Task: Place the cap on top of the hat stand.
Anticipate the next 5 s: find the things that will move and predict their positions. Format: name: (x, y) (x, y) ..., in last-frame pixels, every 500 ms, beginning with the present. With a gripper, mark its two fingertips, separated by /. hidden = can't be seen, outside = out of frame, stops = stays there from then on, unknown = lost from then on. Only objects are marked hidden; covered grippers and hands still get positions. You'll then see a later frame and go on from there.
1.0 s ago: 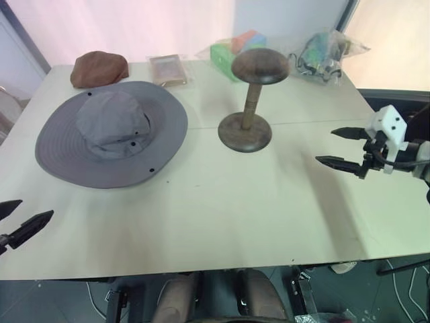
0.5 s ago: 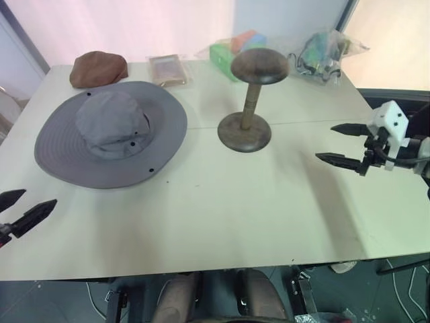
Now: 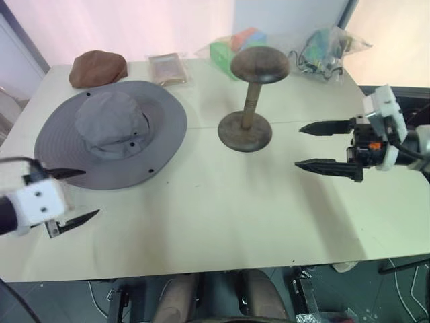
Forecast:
gray wide-brimmed hat: (112, 133) (112, 133) (120, 122) (137, 95) hidden (269, 89) (264, 94) (259, 87) (268, 96) stops
left gripper: (86, 172)/(100, 209) (104, 161)/(108, 191) (115, 153)/(116, 166) (119, 116)/(120, 119) outside (222, 115)/(222, 118) (225, 119)/(225, 121) (223, 115)/(222, 117) (226, 116)/(225, 130) (194, 108)/(196, 138) (150, 107)/(160, 135)
right gripper: (298, 131)/(294, 163) (301, 124)/(296, 160) (307, 116)/(299, 152) (322, 100)/(309, 136) (365, 91)/(343, 125) (394, 103)/(366, 133) (396, 106)/(367, 135) (397, 105)/(367, 134) (395, 108)/(366, 139) (396, 121)/(369, 151) (400, 131)/(376, 159)

